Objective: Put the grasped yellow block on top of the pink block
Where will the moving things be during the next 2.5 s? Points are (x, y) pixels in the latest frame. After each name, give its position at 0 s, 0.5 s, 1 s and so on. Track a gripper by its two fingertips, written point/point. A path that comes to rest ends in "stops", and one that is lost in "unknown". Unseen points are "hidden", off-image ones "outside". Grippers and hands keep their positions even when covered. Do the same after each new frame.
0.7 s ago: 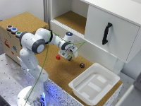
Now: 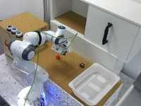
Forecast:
yellow block: (63, 54) (60, 54) (57, 55) (58, 55) stops
gripper: (64, 52)/(62, 51) (59, 53)/(56, 52) (57, 53)/(55, 52) (59, 54)/(56, 52) (59, 54)/(57, 53) (61, 52)/(56, 49)

